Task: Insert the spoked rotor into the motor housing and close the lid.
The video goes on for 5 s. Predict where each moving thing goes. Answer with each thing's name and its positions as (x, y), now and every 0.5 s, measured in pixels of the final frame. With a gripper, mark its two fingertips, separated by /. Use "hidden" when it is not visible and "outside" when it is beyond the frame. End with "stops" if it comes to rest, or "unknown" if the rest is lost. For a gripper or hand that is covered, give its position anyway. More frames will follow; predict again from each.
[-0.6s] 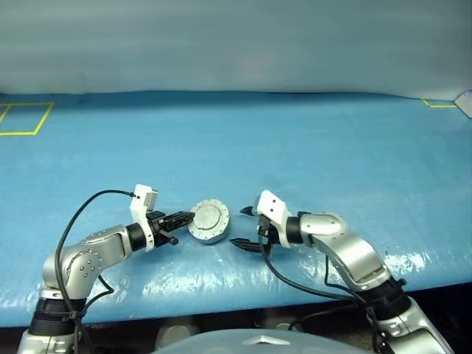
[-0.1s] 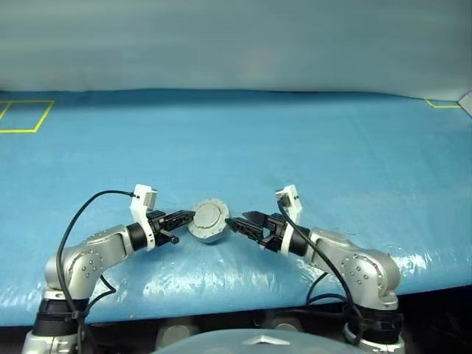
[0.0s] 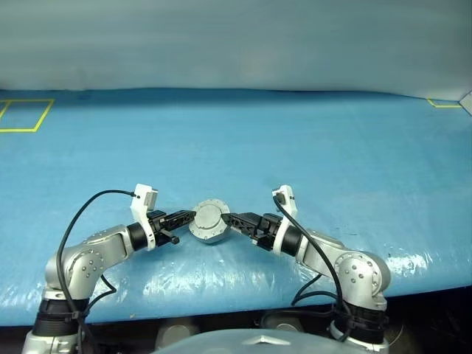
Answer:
round silver motor housing with lid: (209, 221) (210, 221) (210, 222) (210, 220) (209, 214) (207, 208) (220, 178) (207, 173) (194, 184) (191, 188) (181, 163)
left gripper: (196, 212)/(198, 221) (197, 212)/(198, 222) (197, 212)/(199, 222) (195, 209)/(196, 218) (189, 199)/(188, 209) (182, 189)/(179, 200) (183, 185)/(185, 200) (188, 178)/(195, 198) (191, 177)/(197, 195) (192, 176)/(196, 192) (184, 151)/(187, 165)
right gripper: (221, 215)/(229, 218) (220, 216)/(226, 220) (219, 216)/(222, 223) (215, 215)/(217, 224) (217, 211)/(219, 221) (220, 207)/(220, 217) (233, 179)/(232, 190) (221, 175)/(221, 186) (208, 187)/(210, 198) (215, 197)/(218, 205) (233, 209)/(249, 203)

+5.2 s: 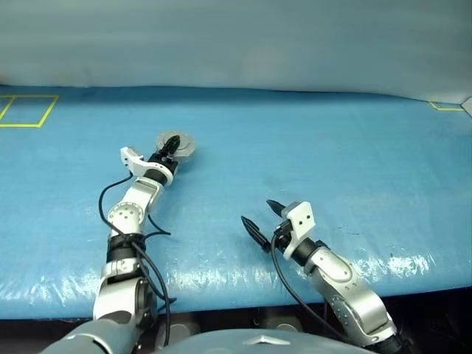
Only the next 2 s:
round silver motor housing with lid: (176, 146) (184, 151) (177, 161) stops
left gripper: (178, 135)/(181, 148) (187, 141)/(188, 152) (178, 195)/(176, 203) (163, 204)/(180, 213) (153, 202)/(184, 213)
right gripper: (241, 215)/(266, 201) (238, 219)/(263, 204) (233, 220)/(258, 205) (243, 216)/(269, 202) (251, 212)/(278, 199)

